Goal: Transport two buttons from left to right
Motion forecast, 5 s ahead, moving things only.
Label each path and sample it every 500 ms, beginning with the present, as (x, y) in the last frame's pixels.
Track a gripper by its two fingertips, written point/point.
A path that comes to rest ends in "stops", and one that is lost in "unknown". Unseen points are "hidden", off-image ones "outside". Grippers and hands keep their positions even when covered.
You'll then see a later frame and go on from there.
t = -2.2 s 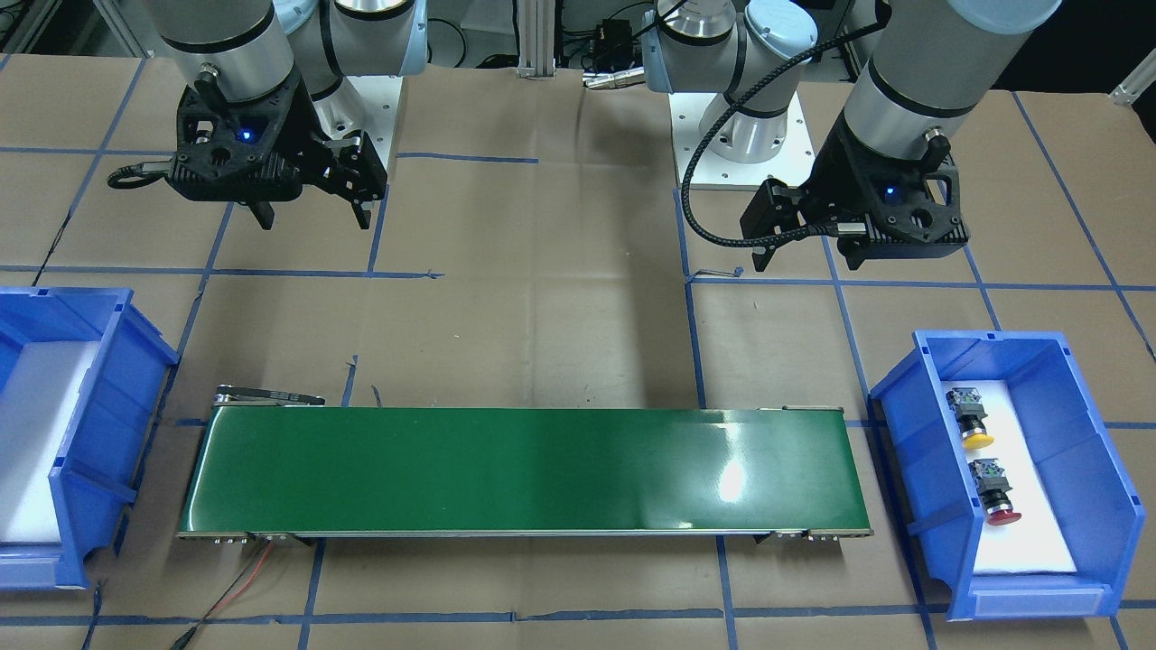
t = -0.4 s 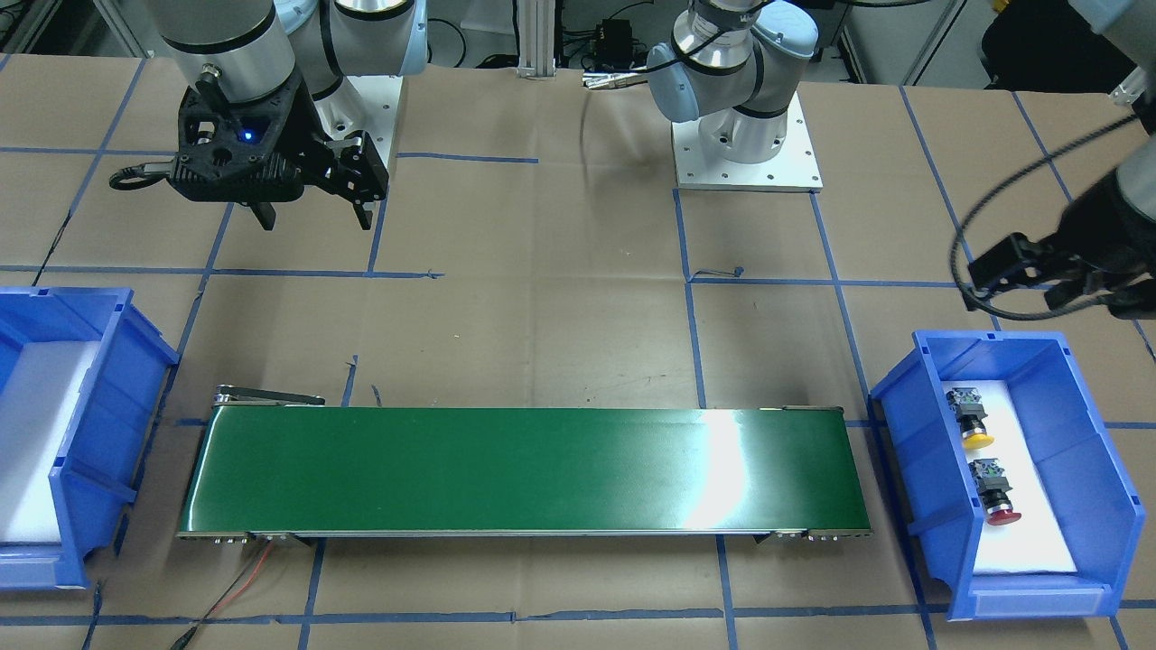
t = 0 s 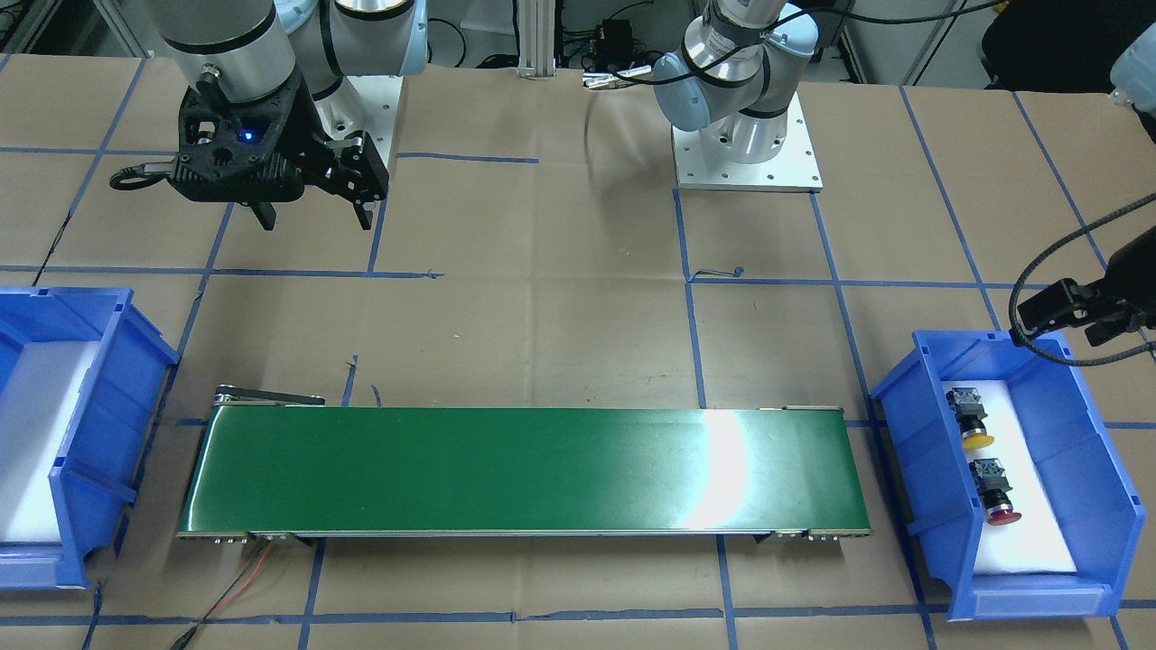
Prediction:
yellow push button: (970, 417) (970, 417) (970, 417) (970, 417) (970, 417) (998, 406) (1036, 392) (1030, 406) (902, 435) (774, 463) (725, 470)
robot's left gripper: (1084, 340)/(1014, 341) (1065, 380)/(999, 381) (1015, 408)/(954, 409) (990, 414)/(931, 415) (989, 416)/(938, 418) (990, 419)/(962, 420) (1046, 388)/(1015, 389) (1025, 404)/(995, 405) (888, 429)/(856, 432) (765, 466)/(733, 470) (739, 463)/(708, 467)

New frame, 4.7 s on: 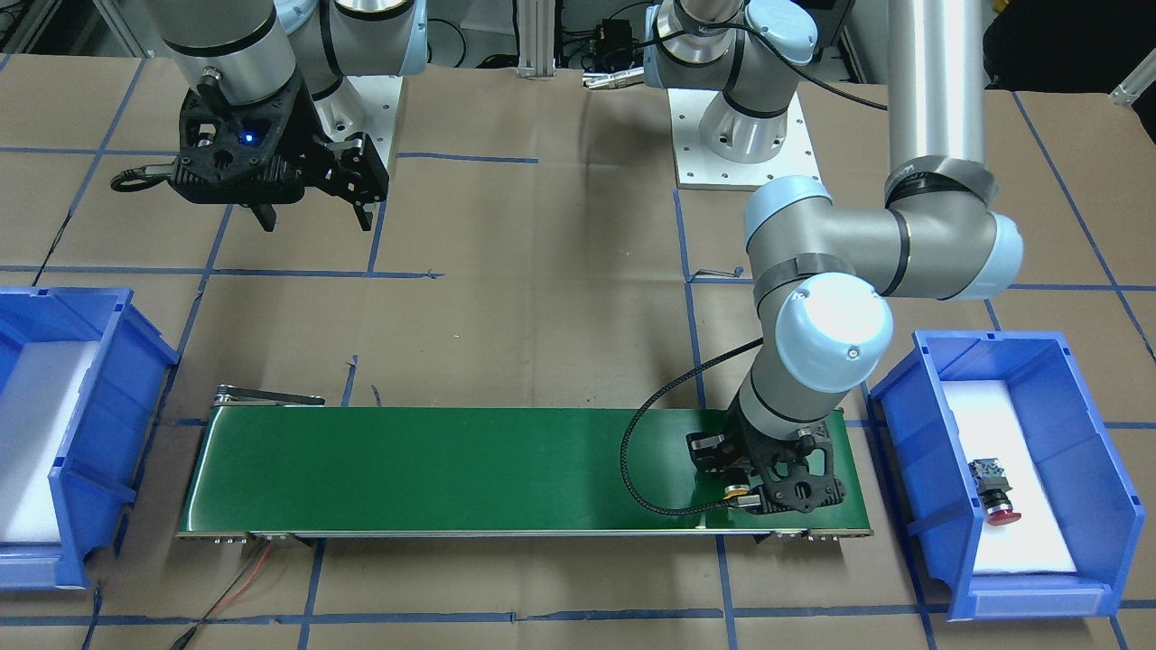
yellow push button: (730, 473) (722, 468) (714, 468) (695, 466) (676, 465) (656, 464) (635, 464) (615, 464) (596, 464) (576, 464) (557, 464)
robot's left gripper: (748, 467)/(716, 471) (738, 460)/(707, 465) (764, 453)/(702, 463) (841, 417)/(763, 430) (939, 404)/(857, 413) (1055, 416)/(975, 420) (1142, 448)/(1064, 448) (1097, 462)/(1026, 461) (1047, 474)/(980, 473) (1022, 481)/(958, 480) (1013, 486)/(966, 486)

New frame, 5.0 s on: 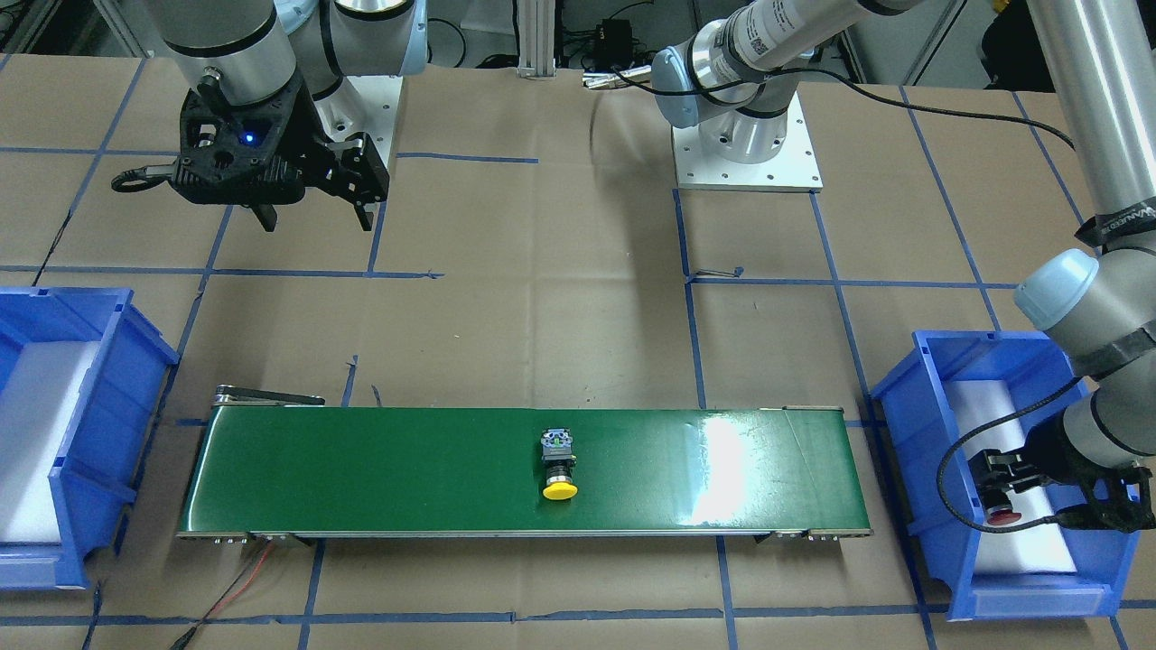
yellow push button: (558, 464) (538, 464) (518, 464) (498, 464) (477, 464) (456, 464) (436, 464) (416, 464) (397, 464) (377, 464) (358, 464)
red push button: (993, 491) (1015, 491) (1061, 458) (1043, 441) (919, 451) (797, 461) (768, 470) (745, 470) (724, 469) (705, 469) (687, 469)
robot's left gripper: (1015, 486)/(965, 486) (1021, 490)/(991, 491) (1072, 460)/(1040, 460) (1083, 423)/(1049, 424) (949, 439)/(913, 442) (810, 449)/(777, 454) (775, 460)/(744, 465) (809, 452)/(741, 462) (844, 384)/(762, 388) (852, 303)/(765, 299) (846, 273)/(760, 268)
robot's right gripper: (366, 223)/(277, 223) (366, 223)/(277, 223) (366, 223)/(277, 223) (366, 223)/(277, 223) (365, 223)/(277, 223) (365, 223)/(277, 223) (365, 223)/(277, 223) (365, 227)/(277, 227) (366, 238)/(278, 238) (366, 292)/(278, 293) (356, 399)/(268, 404)

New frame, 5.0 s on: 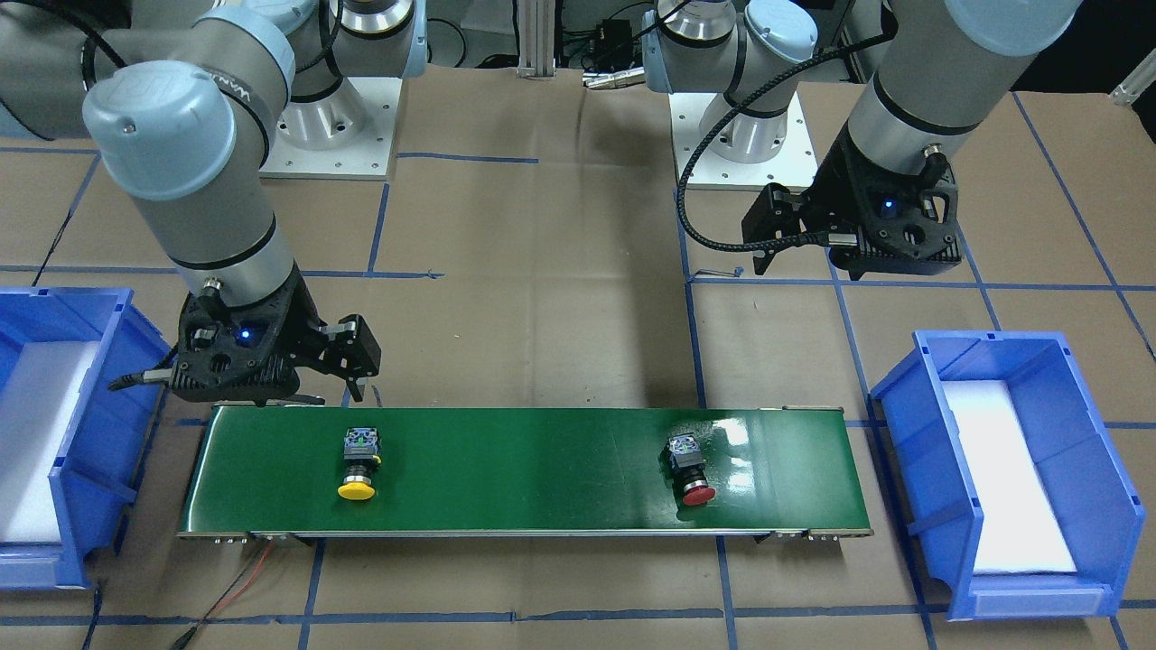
yellow push button: (359, 464) (340, 465) (321, 466) (249, 451) (150, 429) (83, 413) hidden hidden (42, 377) (52, 382) (62, 386)
red push button: (688, 469) (670, 469) (651, 469) (632, 469) (614, 469) (595, 469) (575, 469) (555, 469) (536, 469) (516, 469) (496, 469)
robot's right gripper: (357, 392)/(269, 396) (363, 449)/(281, 454) (358, 452)/(281, 455) (346, 456)/(287, 458) (245, 448)/(209, 446) (63, 385)/(22, 382) (5, 359)/outside (44, 367)/(8, 368) (78, 381)/(45, 383) (92, 380)/(53, 383) (83, 366)/(4, 372)

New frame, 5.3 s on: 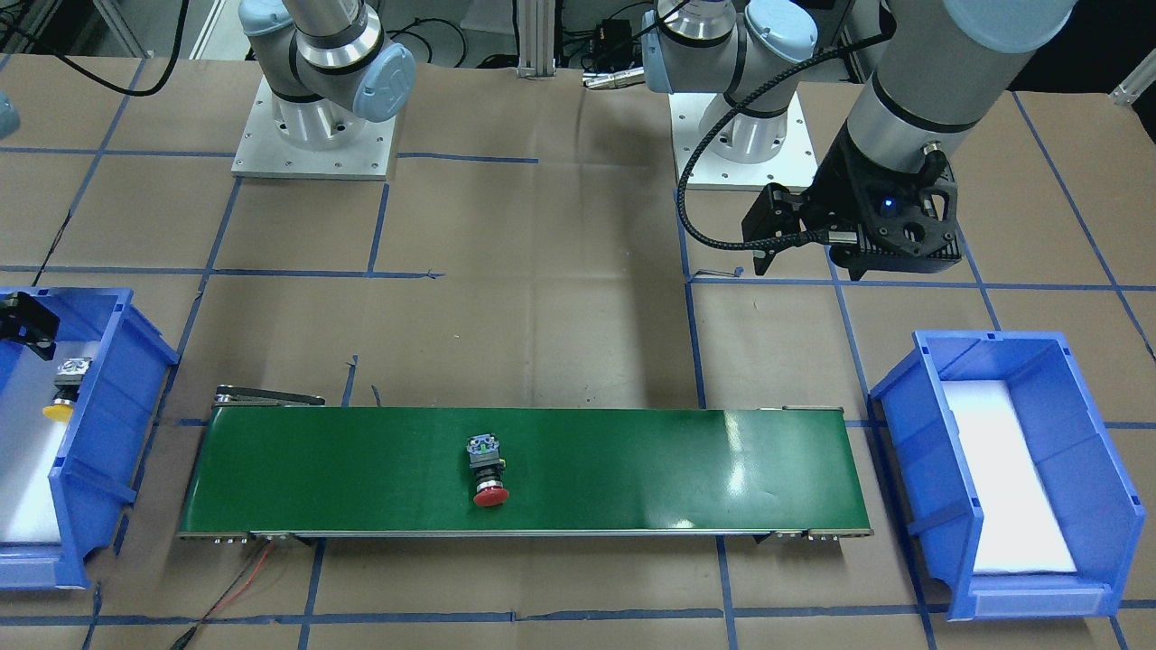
red push button: (486, 469) (465, 469) (445, 469) (425, 469) (404, 470) (384, 471) (364, 471) (347, 471) (216, 437) (105, 416) (63, 440)
robot's right gripper: (47, 354)/outside (42, 342)/outside (236, 324)/(135, 321) (318, 318)/(222, 317) (356, 352)/(271, 353) (372, 426)/(292, 428) (382, 454)/(307, 457) (379, 455)/(317, 457) (316, 439)/(281, 438) (103, 387)/(62, 384) outside

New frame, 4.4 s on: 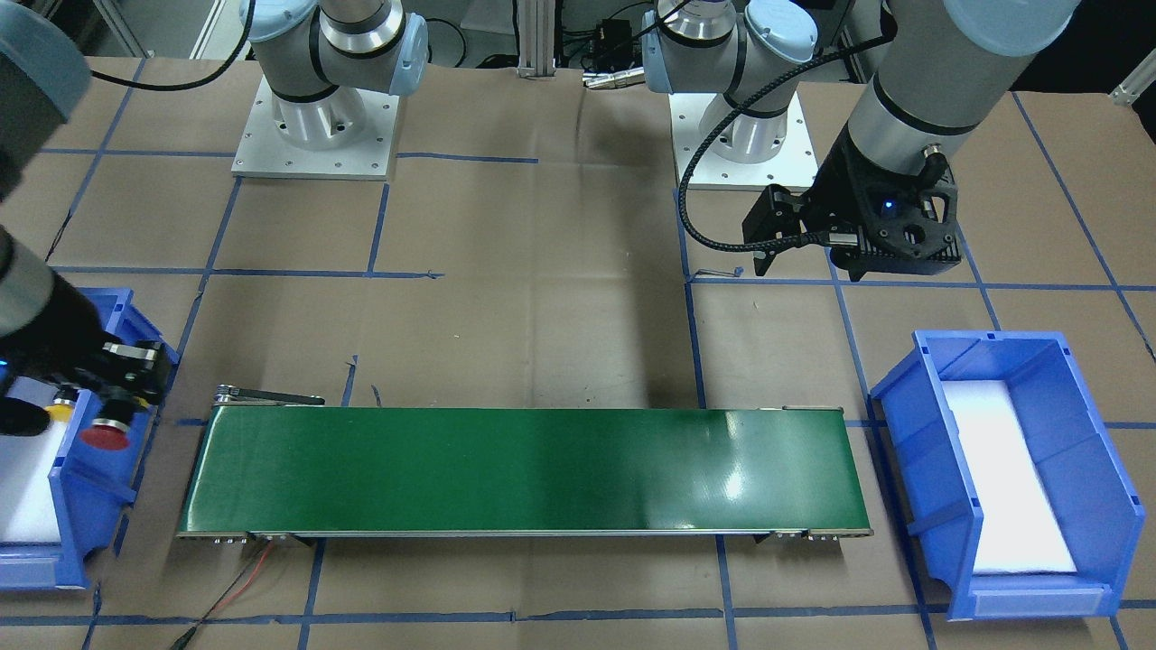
red push button: (116, 410) (73, 434) (30, 458) (8, 472) (19, 467) stops
robot's right gripper: (159, 394)/(120, 391) outside outside (40, 455)/(5, 457) (47, 446)/(7, 448) (39, 444)/outside outside (45, 373)/outside (276, 236)/(168, 229) (380, 194)/(288, 194) (355, 174)/(265, 171)

